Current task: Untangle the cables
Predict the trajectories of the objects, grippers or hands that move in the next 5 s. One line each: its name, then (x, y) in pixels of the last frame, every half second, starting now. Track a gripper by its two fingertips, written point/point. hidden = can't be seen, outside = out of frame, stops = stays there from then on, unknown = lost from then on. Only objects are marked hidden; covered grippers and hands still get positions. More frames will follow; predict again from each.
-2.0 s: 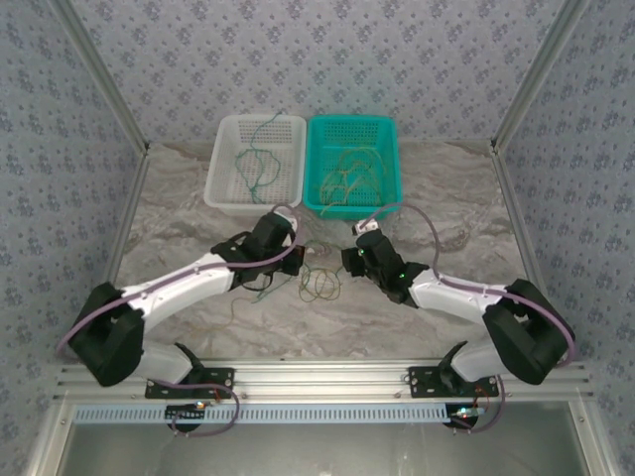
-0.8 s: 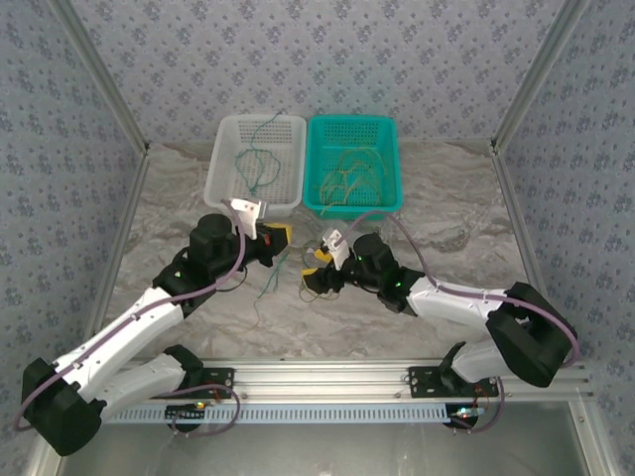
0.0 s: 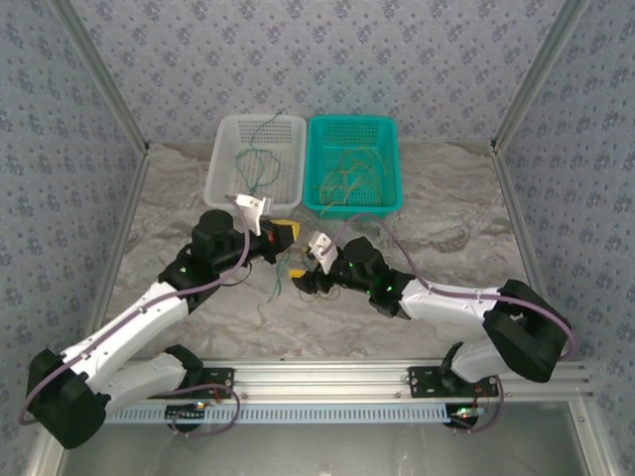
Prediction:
green cable: (279, 271) (288, 268) (288, 262) (296, 252) (311, 237) (316, 226) (298, 210) (226, 191) (204, 158) (225, 152) (242, 154)
yellow cable: (266, 292) (273, 290) (275, 289) (282, 284) (297, 266) (314, 240) (345, 216) (399, 215) (437, 215) (443, 216) (442, 223)
robot's left gripper: (297, 226)/(297, 226) (302, 226)/(302, 226) (305, 222)/(305, 222) (296, 212)/(307, 217) (264, 215)/(287, 230) (300, 238)/(316, 256) (277, 222)/(277, 222) (225, 212)/(225, 212) (185, 177)/(185, 177) (215, 155)/(215, 155) (236, 159)/(237, 159)
robot's right gripper: (290, 271)/(304, 250) (302, 258)/(314, 234) (284, 259)/(292, 242) (290, 238)/(291, 237) (311, 215)/(312, 215) (315, 212)/(316, 211) (356, 193)/(356, 193) (406, 193)/(407, 193) (444, 194)/(445, 194) stops

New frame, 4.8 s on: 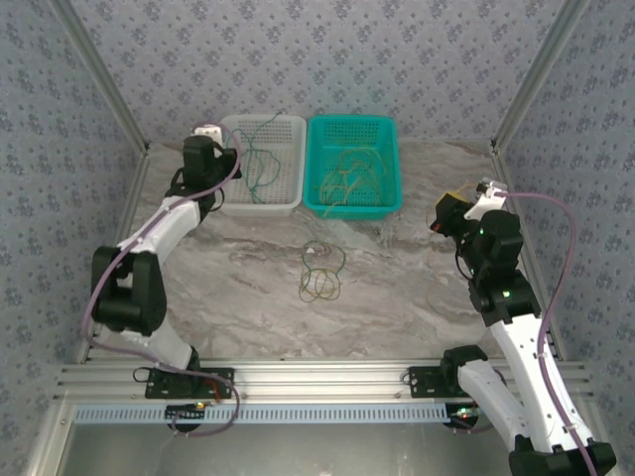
yellow cable: (443, 218) (439, 229) (434, 240) (410, 203) (384, 133) (382, 123) (366, 152) (350, 181) stops
robot's left gripper: (230, 152)/(230, 152) (229, 169)/(247, 166) (215, 136)/(251, 130) (230, 183)/(263, 183) (241, 236)/(270, 236) (241, 244)/(271, 245) (237, 247)/(269, 247) (241, 252)/(273, 252) (241, 242)/(272, 242) (252, 249)/(284, 252) (276, 266)/(301, 271)
robot's right gripper: (445, 194)/(446, 194) (439, 200)/(440, 200) (436, 193)/(437, 193) (405, 143)/(405, 143) (402, 38)/(403, 38) (369, 62)/(370, 62) (364, 137)/(365, 137) (340, 171)/(341, 171) (338, 146)/(371, 140) (354, 239)/(376, 237) (336, 265)/(355, 267)

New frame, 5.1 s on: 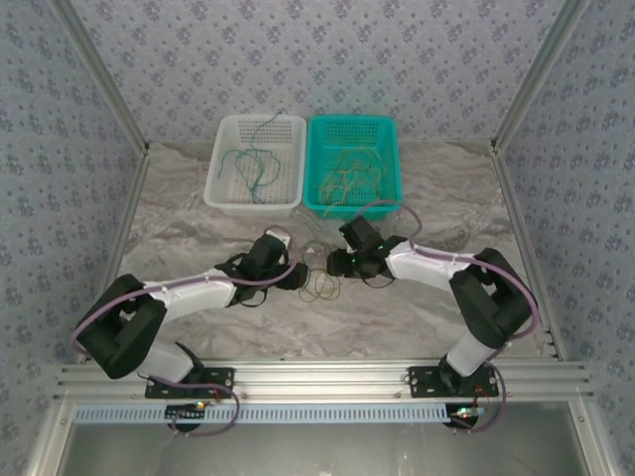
green cable: (320, 263) (315, 254) (309, 245) (307, 237) (307, 228) (305, 224) (303, 221) (302, 216) (298, 206) (284, 202) (282, 203)
yellow cable: (320, 279) (320, 266) (320, 254) (322, 242) (324, 230) (324, 226) (324, 225) (325, 220) (323, 215) (310, 214) (308, 219)
robot's left gripper: (276, 265)/(301, 270) (264, 260)/(291, 264) (250, 251)/(280, 253) (226, 236)/(258, 238) (260, 234)/(278, 243) (286, 237)/(288, 238) (307, 241)/(313, 247) (315, 220)/(324, 227) (302, 212)/(302, 212) (276, 207)/(276, 207) (278, 213)/(278, 213)
robot's right gripper: (332, 267)/(349, 268) (341, 269)/(342, 269) (332, 246)/(333, 246) (344, 222)/(345, 222) (343, 218)/(343, 218) (343, 216)/(343, 216) (342, 214)/(343, 214) (341, 213)/(342, 213) (344, 211)/(344, 211) (351, 214)/(369, 213) (324, 251)/(349, 233)

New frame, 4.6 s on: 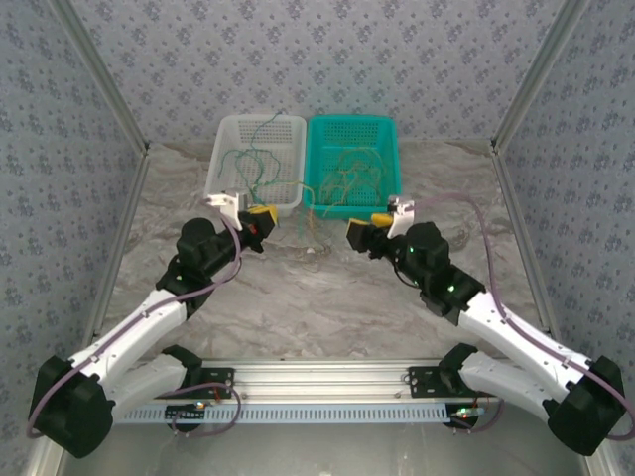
green cable: (281, 201) (282, 204) (283, 206) (281, 208) (272, 209) (246, 211) (220, 215) (214, 190) (227, 149) (262, 144) (272, 157)
yellow cable: (307, 214) (308, 220) (314, 223) (339, 213) (368, 213) (409, 222) (429, 222) (421, 225) (423, 228) stops
robot's left gripper: (274, 208)/(274, 208) (280, 214)/(280, 214) (284, 217)/(284, 217) (251, 211)/(251, 211) (227, 216)/(227, 216) (195, 221)/(195, 221) (188, 228)/(188, 228) (183, 193)/(183, 193) (194, 143)/(194, 143) (236, 141)/(236, 141) (246, 154)/(247, 153)
robot's right gripper: (350, 221)/(372, 217) (320, 253)/(345, 232) (300, 237)/(321, 215) (357, 194)/(358, 194) (405, 197)/(406, 197) (440, 202)/(441, 202) (447, 198)/(448, 198) (440, 198)/(441, 199) (438, 200)/(439, 200) (435, 201)/(436, 201) (433, 201)/(434, 201)

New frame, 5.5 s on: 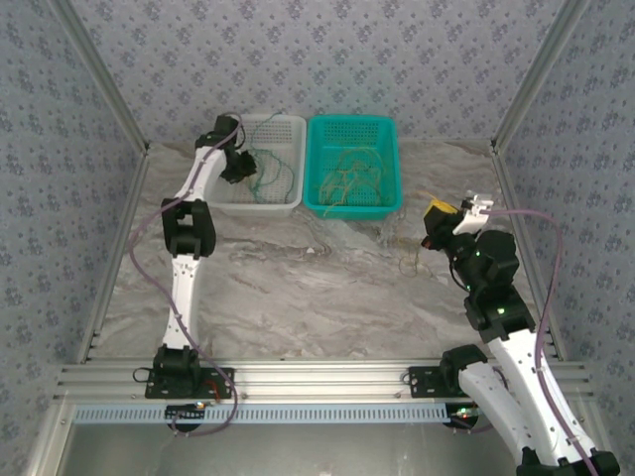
yellow cable: (418, 232) (407, 231) (346, 227) (344, 219) (358, 195) (381, 161) (373, 156) (358, 159) (348, 163) (351, 172) (355, 179)
robot's left gripper: (247, 177)/(251, 174) (229, 135)/(249, 126) (291, 205)/(319, 222) (326, 207)/(346, 229) (284, 202)/(314, 223) (242, 219)/(277, 232) (243, 222)/(278, 234) (241, 224)/(276, 233) (241, 226)/(276, 232) (232, 222)/(266, 222) (190, 229)/(225, 218)
robot's right gripper: (430, 203)/(431, 203) (411, 201)/(411, 201) (342, 198)/(343, 198) (323, 194)/(324, 193) (369, 164)/(370, 164) (393, 88)/(393, 88) (404, 9)/(405, 9) (369, 107)/(369, 107) (363, 145)/(363, 145) (373, 166)/(377, 167) (378, 158)/(409, 161)

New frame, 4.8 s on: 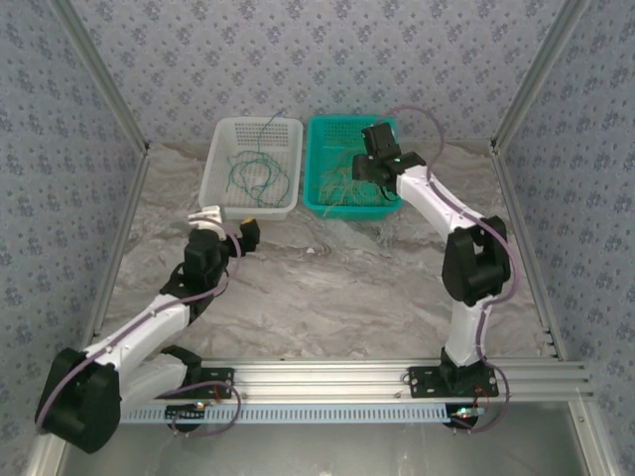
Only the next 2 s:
robot's left gripper: (216, 224)/(250, 219) (171, 234)/(207, 222) (163, 243)/(198, 233) (173, 239)/(206, 232) (179, 223)/(213, 221)
robot's right gripper: (362, 167)/(385, 168) (413, 192)/(446, 198) (455, 232)/(488, 245) (432, 233)/(467, 238) (421, 227)/(455, 228)

